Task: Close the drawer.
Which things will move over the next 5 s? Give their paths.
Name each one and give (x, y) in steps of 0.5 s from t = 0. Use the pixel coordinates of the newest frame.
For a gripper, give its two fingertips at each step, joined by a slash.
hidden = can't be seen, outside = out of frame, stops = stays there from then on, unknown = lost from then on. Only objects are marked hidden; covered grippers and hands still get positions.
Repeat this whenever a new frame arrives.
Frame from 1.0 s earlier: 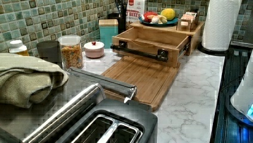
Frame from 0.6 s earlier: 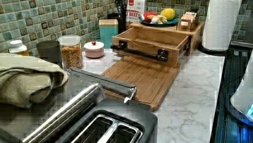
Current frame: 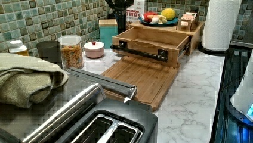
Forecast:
wooden drawer with black handle: (151, 45) (151, 45) (151, 45) (151, 45) (151, 45) (151, 44) (155, 41) (160, 37) (164, 34) stops
black robot gripper: (121, 29)/(123, 30) (126, 40)/(128, 41) (128, 50)/(130, 51) (130, 56)/(132, 57) (132, 63)/(134, 63) (134, 61)/(136, 61) (139, 55)/(142, 56) (147, 49)/(149, 49) (152, 45)/(154, 45) stops

